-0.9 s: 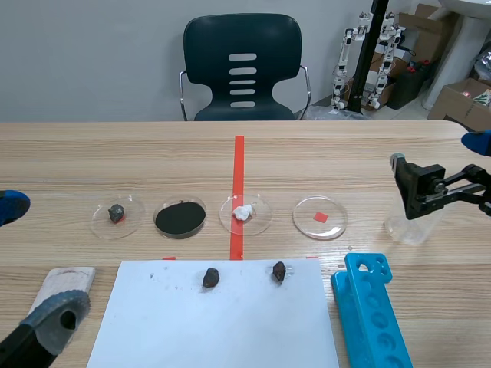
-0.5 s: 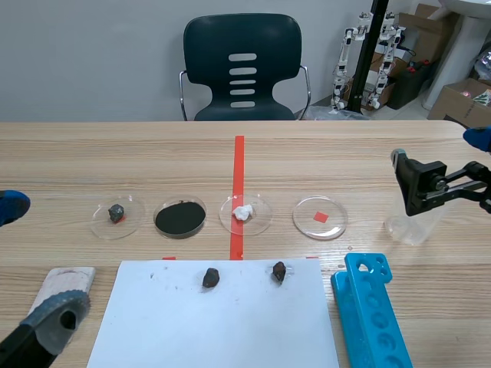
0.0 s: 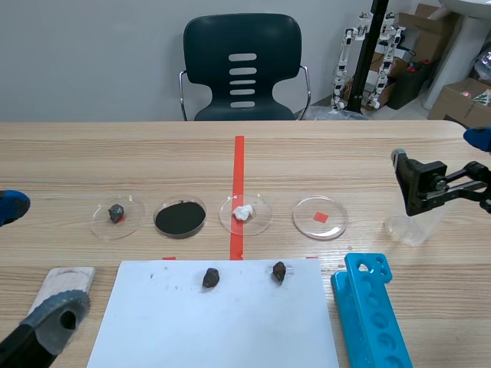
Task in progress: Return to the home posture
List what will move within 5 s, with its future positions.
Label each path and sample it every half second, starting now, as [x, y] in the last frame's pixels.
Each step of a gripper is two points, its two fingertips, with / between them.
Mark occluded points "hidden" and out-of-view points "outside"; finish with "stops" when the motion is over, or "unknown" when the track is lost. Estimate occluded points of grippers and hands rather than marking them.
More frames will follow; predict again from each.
right gripper: [397, 153]/[465, 136] [397, 153]/[465, 136] [397, 153]/[465, 136] [397, 153]/[465, 136] [397, 153]/[465, 136] [397, 153]/[465, 136] [367, 197]/[440, 150] [336, 241]/[415, 164] [325, 263]/[408, 172] [320, 279]/[404, 179] [317, 284]/[403, 179]

